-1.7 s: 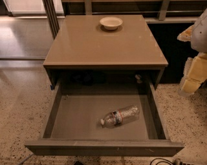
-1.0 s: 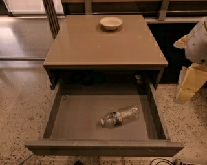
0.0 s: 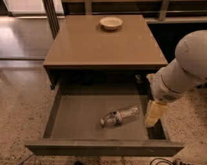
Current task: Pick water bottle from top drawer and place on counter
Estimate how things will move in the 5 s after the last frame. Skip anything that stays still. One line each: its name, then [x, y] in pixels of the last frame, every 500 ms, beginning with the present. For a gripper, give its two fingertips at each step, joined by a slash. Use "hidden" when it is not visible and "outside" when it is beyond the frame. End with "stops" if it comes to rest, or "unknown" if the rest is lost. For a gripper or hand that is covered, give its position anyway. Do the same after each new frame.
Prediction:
clear plastic water bottle: [121, 117] [121, 117] [121, 117] [121, 117] [121, 117] [121, 117] [120, 118] [120, 120] [120, 120] [118, 112] [116, 105]
robot gripper with yellow fingers: [148, 126]/[147, 76] [142, 127]/[143, 81] [135, 131]/[135, 90] [129, 136]/[127, 98] [125, 136]/[123, 99] [121, 136]/[119, 100] [118, 132]/[117, 108] [117, 127]/[116, 115] [117, 127]/[116, 114] [115, 119]/[114, 108] [113, 112]/[112, 101]

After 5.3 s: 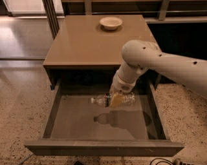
clear plastic water bottle: [114, 100] [113, 85] [111, 69] [110, 59] [111, 57] [114, 50] [118, 48] [118, 50] [119, 52] [119, 51] [118, 50]
robot gripper with yellow fingers: [112, 107]/[111, 96] [110, 92]/[109, 80] [109, 77]/[108, 65] [108, 66]/[107, 54] [109, 64]/[108, 52] [111, 57]/[110, 45] [114, 54]/[113, 43] [116, 56]/[114, 45] [117, 58]/[115, 47] [116, 57]/[115, 46] [117, 59]/[116, 40]

